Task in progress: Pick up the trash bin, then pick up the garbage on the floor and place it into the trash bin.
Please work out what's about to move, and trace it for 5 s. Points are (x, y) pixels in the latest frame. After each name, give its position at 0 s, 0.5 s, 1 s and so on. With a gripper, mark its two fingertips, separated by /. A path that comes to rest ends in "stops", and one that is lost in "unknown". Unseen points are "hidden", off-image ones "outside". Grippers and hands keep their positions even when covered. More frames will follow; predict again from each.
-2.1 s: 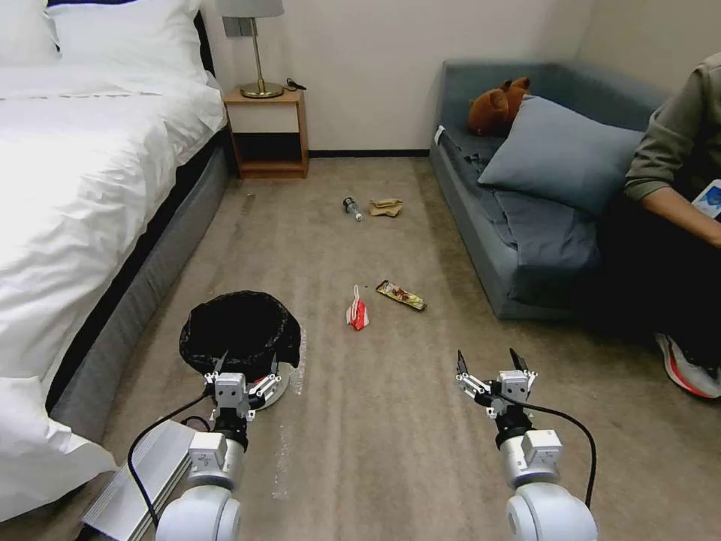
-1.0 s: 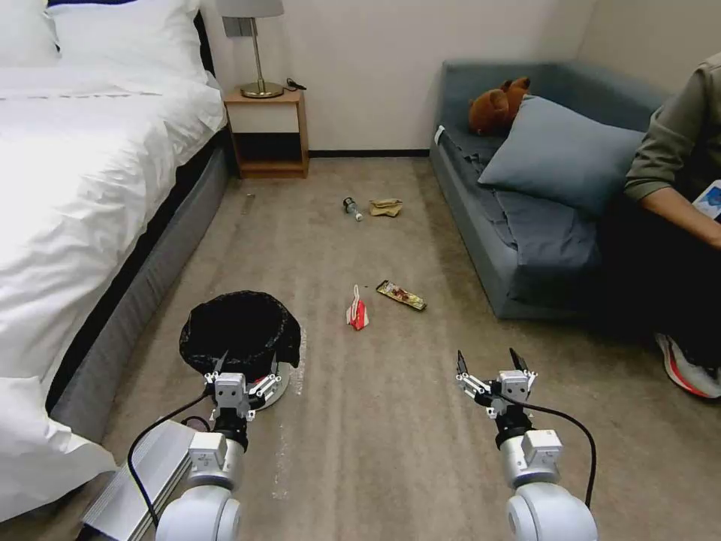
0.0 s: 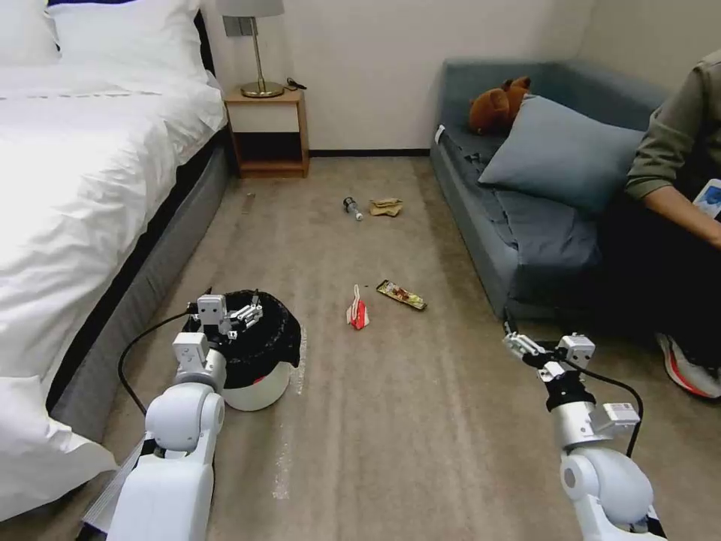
white trash bin with black liner: (242, 348) (242, 348) (242, 348) (242, 348) (242, 348) (241, 349) (238, 348) (229, 342) (219, 335) stops
robot's left gripper: (210, 294)/(258, 294) (175, 334)/(227, 331) (134, 352)/(183, 330) (159, 362)/(198, 336) (172, 372)/(204, 345) (190, 364)/(211, 347) (195, 364)/(198, 362) (187, 366)/(188, 365) (162, 349)/(163, 348) (145, 335)/(147, 334) (152, 340)/(154, 339)
robot's right gripper: (556, 311)/(506, 310) (535, 315)/(487, 316) (538, 321)/(488, 324) (530, 330)/(481, 335) (524, 325)/(475, 332) (523, 329)/(473, 336) (518, 329)/(468, 336) (529, 321)/(478, 327) (525, 308)/(474, 311) (527, 309)/(476, 312) (517, 316)/(468, 321)

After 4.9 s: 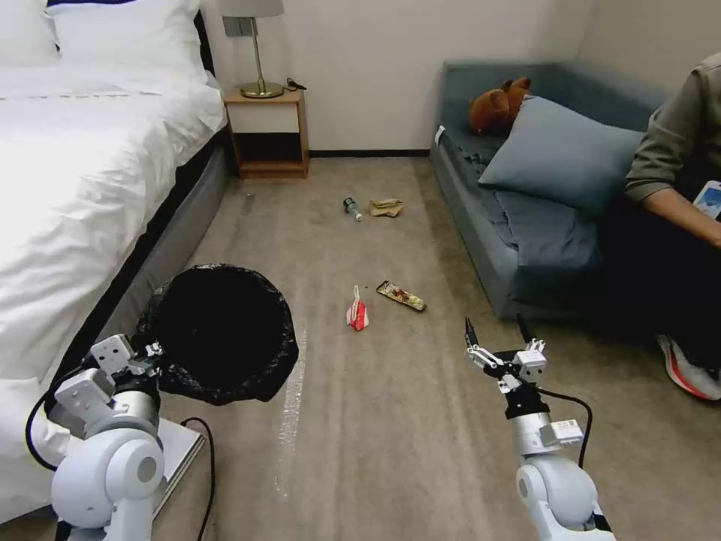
yellow and brown snack wrapper: (401, 295) (404, 310) (407, 326) (409, 339) (411, 354) (414, 368) (416, 381) (417, 394) (419, 405) stops
red and white paper bag: (357, 311) (358, 328) (358, 345) (358, 360) (359, 377) (359, 394) (359, 409) (358, 425) (359, 436) stops
robot's right gripper: (518, 315)/(468, 320) (515, 316)/(466, 320) (513, 317)/(464, 322) (510, 317)/(461, 324) (500, 323)/(452, 331) (491, 328)/(444, 338) (483, 329)/(436, 340) (481, 329)/(435, 340) (476, 328)/(431, 340) (455, 323)/(415, 339) (430, 342)/(403, 370)

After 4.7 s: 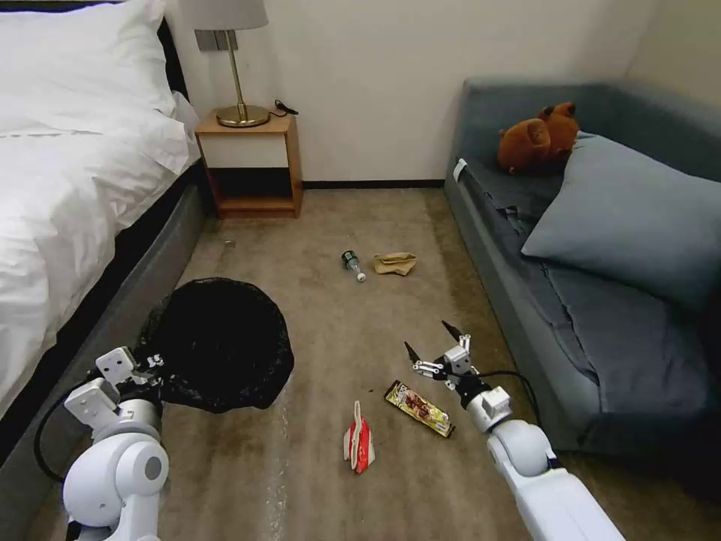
white trash bin with black liner: (216, 345) (223, 347) (231, 349) (241, 349) (242, 350) (241, 351) (244, 352) (245, 351) (245, 351) (246, 351) (252, 351)
yellow and brown snack wrapper: (419, 409) (419, 409) (419, 409) (419, 409) (419, 409) (417, 407) (426, 397) (422, 370) (415, 340) (408, 309) (373, 275)
robot's left gripper: (153, 352)/(154, 351) (149, 356)/(150, 356) (165, 355)/(166, 355) (182, 352)/(183, 351) (182, 354)/(183, 353) (180, 355)/(181, 355) (183, 356)/(185, 355) (187, 354)/(188, 354) (186, 354)/(187, 354) (186, 355)/(187, 354) (191, 357)/(192, 357)
robot's right gripper: (441, 324)/(405, 345) (430, 359)/(409, 390) (425, 385)/(409, 417) (446, 397)/(428, 426) (451, 403)/(431, 430) (440, 411)/(429, 426) (438, 418)/(438, 418) (439, 413)/(439, 413) (435, 389)/(435, 389) (419, 337)/(419, 338) (391, 287)/(391, 287)

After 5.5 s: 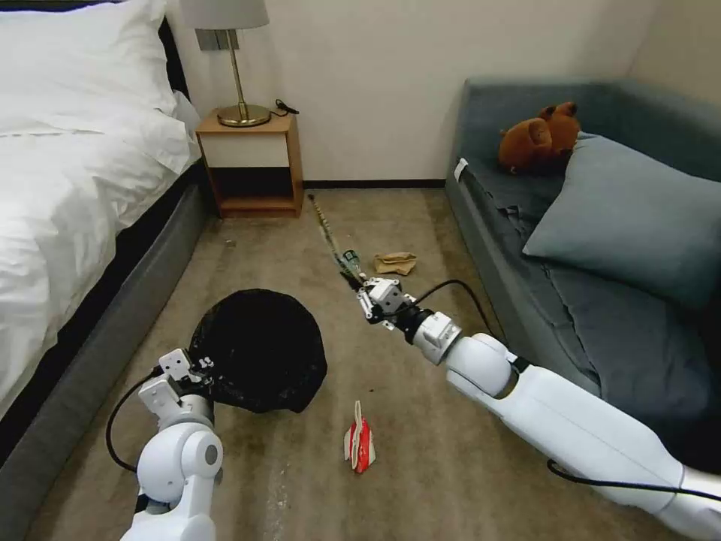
white trash bin with black liner: (259, 351) (266, 349) (265, 348) (270, 344) (278, 344) (278, 345) (276, 344) (267, 346) (254, 344) (241, 339) (249, 332)
yellow and brown snack wrapper: (331, 240) (287, 268) (248, 300) (238, 316) (245, 321) (245, 321) hidden hidden hidden hidden hidden
robot's left gripper: (200, 355)/(202, 355) (211, 356)/(212, 355) (212, 352)/(213, 352) (218, 351)/(218, 350) (225, 348)/(226, 348) (226, 349)/(227, 349) (224, 350)/(225, 349) (218, 353)/(220, 352) (196, 357)/(197, 356) (185, 349)/(186, 348) (195, 341)/(196, 340)
robot's right gripper: (351, 272)/(351, 273) (311, 292)/(311, 292) (262, 328)/(262, 328) (259, 342)/(259, 342) (275, 336)/(275, 336) (275, 338)/(275, 338) (278, 325)/(270, 346) (277, 306)/(258, 347) (302, 267)/(276, 307) (396, 254)/(361, 281) (396, 304)/(358, 321)

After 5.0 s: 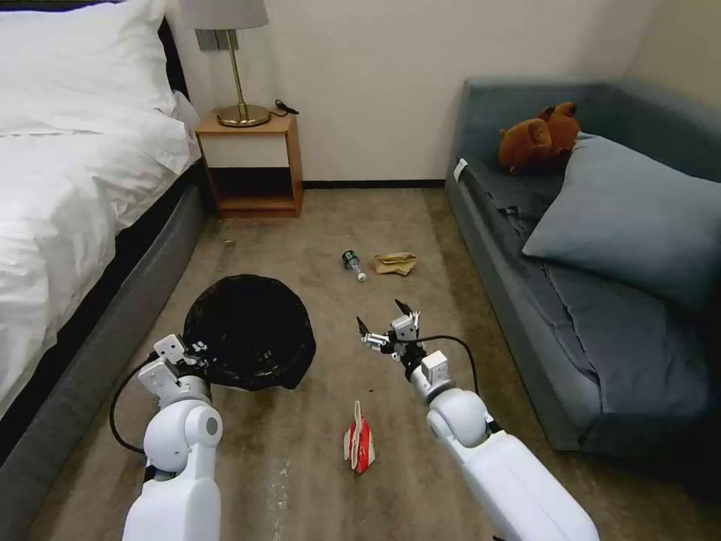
white trash bin with black liner: (249, 332) (254, 343) (251, 350) (258, 355) (266, 354) (271, 353) (269, 353) (269, 353) (272, 353) (279, 351) (287, 350)
red and white paper bag: (359, 442) (359, 442) (359, 442) (359, 442) (360, 442) (360, 442) (361, 439) (367, 430) (371, 401) (347, 355) (322, 308)
robot's left gripper: (195, 341)/(196, 340) (199, 352)/(199, 351) (195, 362)/(196, 362) (197, 367)/(198, 366) (211, 361)/(212, 361) (218, 361)/(219, 360) (217, 362)/(218, 361) (217, 360)/(218, 360) (219, 359)/(220, 359) (226, 358)/(227, 357) (237, 357)/(237, 357)
robot's right gripper: (396, 304)/(358, 321) (390, 321)/(353, 338) (380, 383)/(340, 390) (380, 421)/(342, 428) (387, 417)/(350, 422) (386, 423)/(354, 428) (376, 422)/(364, 424) (371, 419)/(371, 419) (384, 383)/(384, 383) (402, 320)/(402, 320) (351, 273)/(351, 273)

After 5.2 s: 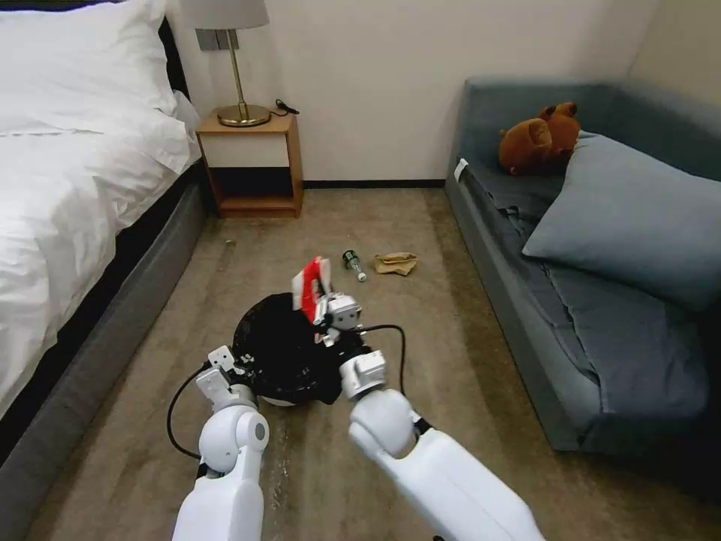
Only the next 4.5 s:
white trash bin with black liner: (290, 349) (305, 350) (307, 348) (304, 348) (302, 347) (297, 343) (290, 340) (283, 348) (275, 346) (268, 345)
red and white paper bag: (312, 290) (286, 313) (289, 325) (306, 360) (305, 376) (300, 372) (293, 369) (285, 378) (278, 374) (273, 374)
robot's left gripper: (242, 354)/(243, 354) (255, 353)/(256, 352) (253, 354)/(254, 354) (252, 353)/(253, 353) (249, 352)/(250, 351) (244, 343)/(245, 342) (237, 338)/(238, 337) (230, 346)/(231, 346) (220, 343)/(221, 343) (213, 345)/(214, 345)
robot's right gripper: (319, 277)/(318, 277) (287, 306)/(287, 306) (292, 308)/(292, 308) (310, 302)/(291, 310) (328, 294)/(284, 313) (387, 277)/(341, 289) (432, 286)/(385, 291) (435, 305)/(390, 311) (438, 313)/(393, 318) (433, 317)/(389, 323)

